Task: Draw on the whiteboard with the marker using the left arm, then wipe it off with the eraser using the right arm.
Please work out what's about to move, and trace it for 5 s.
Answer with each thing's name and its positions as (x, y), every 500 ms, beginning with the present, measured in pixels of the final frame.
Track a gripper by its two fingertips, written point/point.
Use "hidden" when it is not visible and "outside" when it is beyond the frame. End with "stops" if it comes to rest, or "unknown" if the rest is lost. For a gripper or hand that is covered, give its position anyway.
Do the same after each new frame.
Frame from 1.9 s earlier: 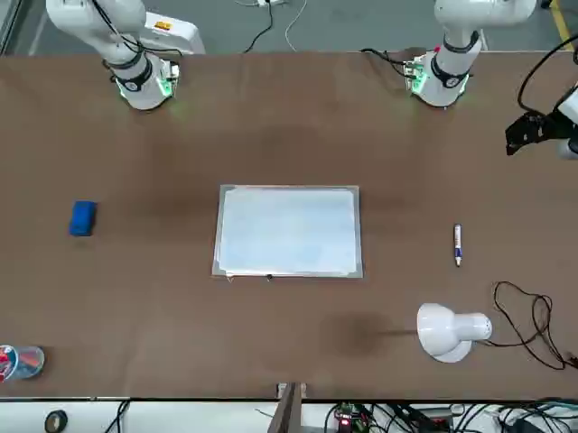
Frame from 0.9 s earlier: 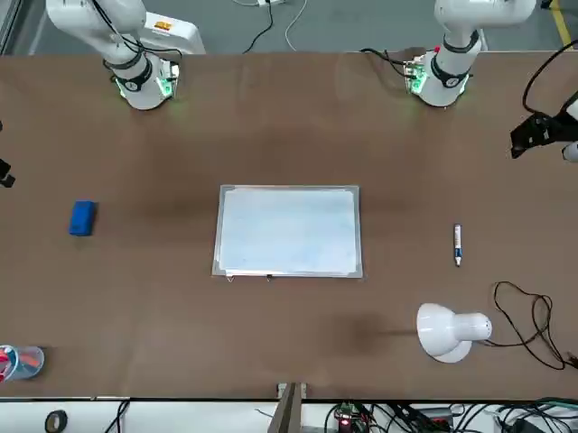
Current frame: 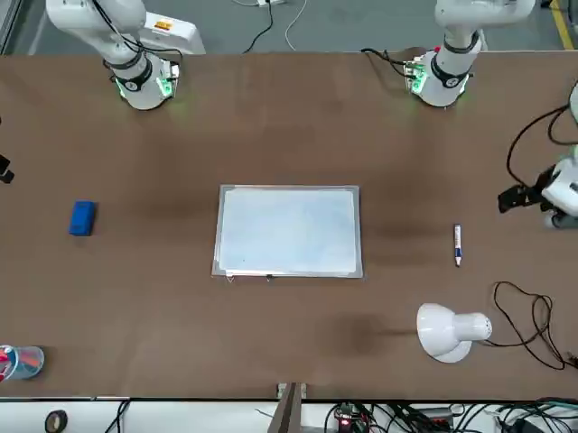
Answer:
white and blue marker: (458, 244) (458, 244) (458, 244) (458, 244) (458, 244) (458, 244) (460, 244) (460, 245) (424, 235) (375, 221) (330, 214)
right gripper: (501, 212)/(499, 202) (483, 235)/(481, 225) (466, 236)/(463, 226) (458, 235)/(455, 226) (455, 237)/(458, 230) (454, 237)/(460, 233) (456, 237)/(463, 235) (456, 237)/(463, 235) (419, 227)/(425, 224) (370, 215)/(374, 211) (325, 210)/(328, 205)

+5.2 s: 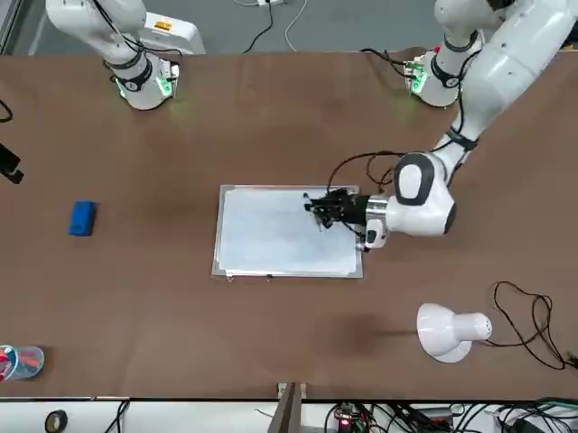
white and blue marker: (313, 213) (291, 214) (269, 215) (263, 215) (261, 216) (263, 219) (266, 222) (268, 226) (271, 226) (275, 222) (279, 224)
right gripper: (308, 209)/(312, 204) (286, 211)/(289, 205) (265, 212)/(266, 207) (259, 213)/(261, 208) (256, 215)/(259, 209) (258, 217)/(261, 212) (261, 221)/(264, 215) (264, 224)/(267, 219) (267, 224)/(270, 219) (271, 221)/(273, 215) (275, 223)/(277, 217)

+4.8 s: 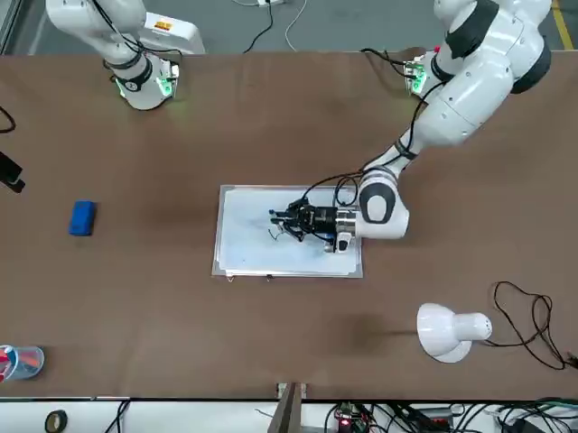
white and blue marker: (277, 222) (282, 228) (289, 232) (308, 235) (362, 241) (397, 240) (418, 238) (437, 237) (444, 237) stops
left gripper: (21, 191)/(14, 188) (21, 192)/(14, 188) (22, 193)/(14, 189) (23, 193)/(16, 189) (30, 193)/(22, 190) (37, 194)/(29, 191) (39, 197)/(32, 193) (48, 216)/(42, 209) (65, 232)/(60, 223) (79, 225)/(71, 216) (85, 219)/(75, 211)
right gripper: (273, 221)/(275, 215) (277, 226)/(280, 220) (284, 230)/(287, 224) (302, 233)/(305, 227) (355, 235)/(359, 229) (391, 234)/(397, 230) (413, 229)/(420, 227) (433, 226)/(440, 226) (440, 226)/(447, 226) stops

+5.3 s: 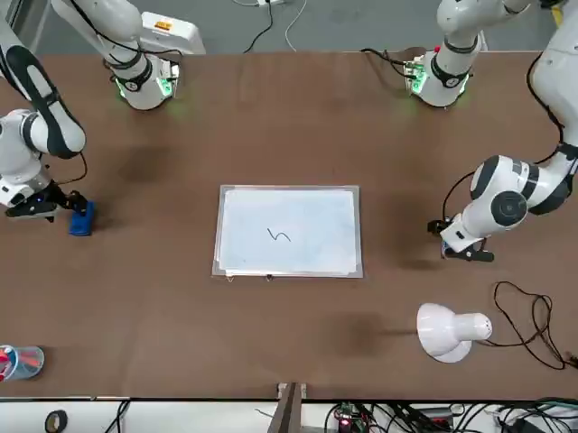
blue eraser: (82, 218) (82, 218) (82, 218) (82, 218) (83, 218) (85, 220) (94, 227) (120, 237) (159, 241) (197, 242) (229, 240)
left gripper: (86, 215)/(74, 208) (92, 213)/(73, 209) (94, 214)/(72, 212) (95, 216)/(71, 216) (95, 219)/(71, 218) (95, 221)/(73, 220) (105, 228)/(83, 227) (132, 238)/(109, 235) (171, 242)/(149, 237) (209, 242)/(187, 237) (241, 240)/(220, 234)
right gripper: (433, 231)/(446, 229) (448, 231)/(452, 226) (476, 220)/(471, 211) (505, 198)/(502, 187) (528, 172)/(527, 161) (534, 145)/(533, 134) (529, 134)/(528, 124) stops

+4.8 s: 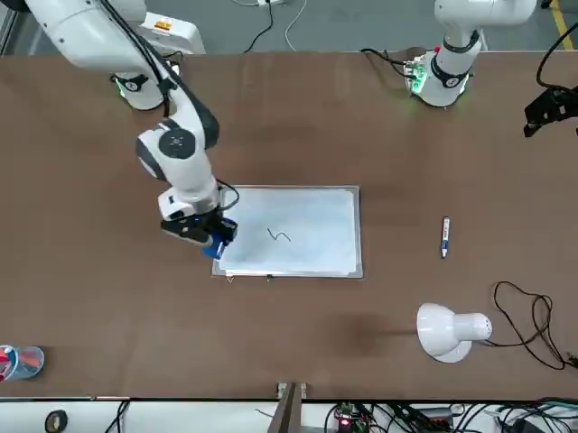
blue eraser: (219, 242) (245, 237) (259, 231) (265, 227) (266, 226) (270, 228) (279, 233) (287, 238) (291, 240) (285, 240) (270, 237)
left gripper: (230, 241)/(210, 235) (256, 238)/(237, 232) (271, 232)/(252, 226) (276, 228)/(257, 221) (277, 226)/(258, 220) (281, 228)/(262, 222) (289, 233)/(270, 227) (298, 238)/(278, 232) (301, 240)/(282, 234) (296, 240)/(276, 234) (281, 238)/(261, 231)

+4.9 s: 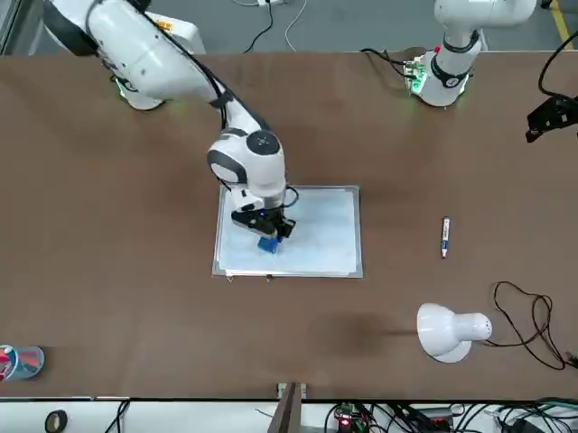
blue eraser: (271, 238) (265, 232) (259, 225) (259, 225) (263, 230) (276, 234) (285, 237) (294, 238) (294, 241) (263, 247) (208, 248)
left gripper: (282, 239)/(262, 233) (276, 233)/(256, 226) (270, 226)/(250, 220) (269, 226)/(250, 219) (274, 231)/(254, 225) (286, 235)/(267, 229) (296, 236)/(276, 231) (305, 237)/(285, 231) (305, 241)/(285, 235) (274, 248)/(254, 242) (219, 248)/(198, 245)

